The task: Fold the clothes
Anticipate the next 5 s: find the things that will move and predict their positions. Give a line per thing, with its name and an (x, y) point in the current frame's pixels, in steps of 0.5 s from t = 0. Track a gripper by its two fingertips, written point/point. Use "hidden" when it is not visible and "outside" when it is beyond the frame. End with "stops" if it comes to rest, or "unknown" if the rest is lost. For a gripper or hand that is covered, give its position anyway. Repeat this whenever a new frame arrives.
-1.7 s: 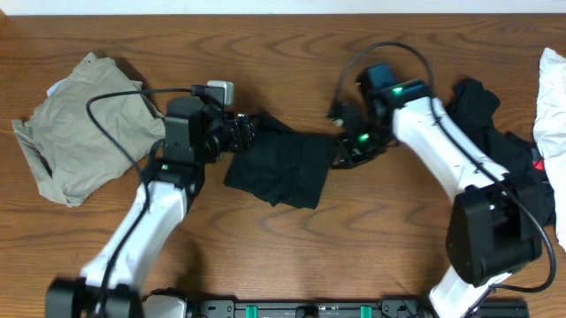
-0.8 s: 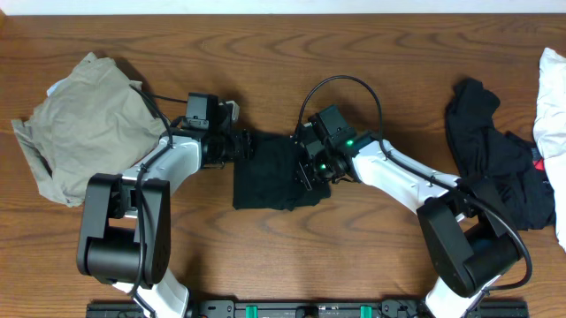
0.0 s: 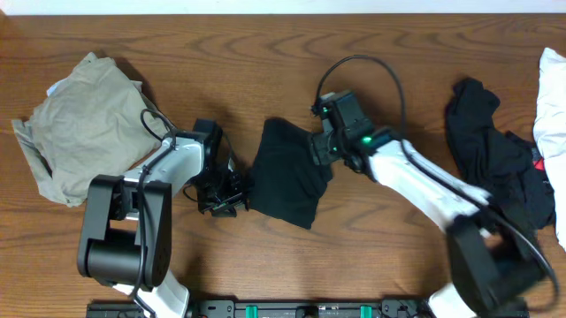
black folded garment: (288, 173) (287, 173) (287, 174) (289, 175) (290, 176) (228, 134) (163, 119) (102, 113) (84, 115) (88, 116) (89, 119)
robot's left gripper: (238, 213)/(247, 209) (225, 161)/(244, 157) (244, 175)/(270, 170) (265, 184)/(285, 178) (275, 186)/(276, 185) (216, 146)/(218, 145) (125, 94)/(128, 93) (74, 130)/(79, 126) (54, 167)/(73, 136) (40, 110)/(48, 86) (84, 95)/(90, 76)
robot's right gripper: (312, 141)/(336, 132) (320, 153)/(344, 143) (308, 180)/(328, 172) (308, 180)/(326, 172) (309, 180)/(327, 173) (336, 142)/(359, 136) (352, 149)/(378, 142) (353, 151)/(379, 144) (354, 152)/(381, 144) stops

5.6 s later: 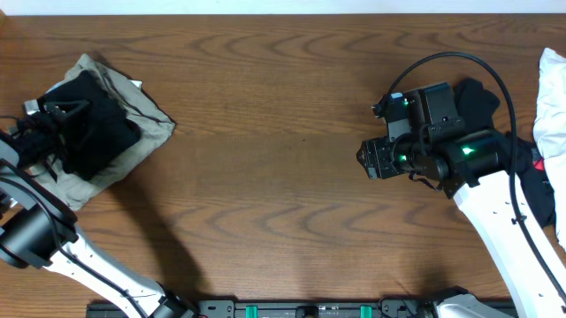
robot's left gripper: (94, 127)/(88, 106) (89, 131)/(77, 108) (84, 130)/(70, 107) (78, 70)/(104, 53) (165, 58)/(208, 57) (136, 101)/(187, 99) (137, 168)/(189, 167) (138, 173)/(190, 171) stops
robot's right gripper: (359, 155)/(387, 148) (360, 155)/(388, 148) (355, 152)/(395, 142) (349, 130)/(393, 118) (371, 105)/(419, 97) (397, 134)/(451, 134) (400, 189)/(448, 199) (399, 202)/(445, 212) (408, 198)/(454, 209) (437, 206)/(480, 223) (424, 172)/(466, 182)

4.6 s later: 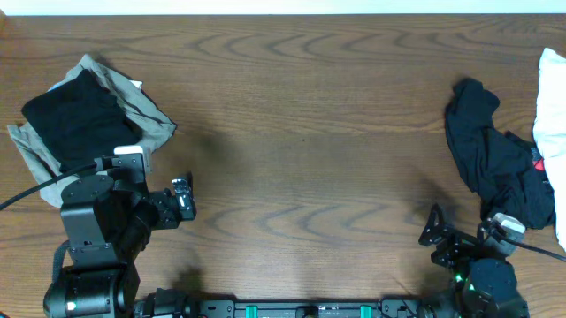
robot's left gripper: (138, 173)/(190, 171) (138, 173)/(190, 171) (138, 173)/(190, 171) (138, 173)/(190, 171) (150, 173)/(201, 175) (141, 188)/(194, 190) (154, 187)/(202, 189) (152, 177)/(200, 177) stops
robot's right gripper: (436, 203)/(478, 220) (419, 172)/(463, 181) (420, 172)/(468, 179) stops

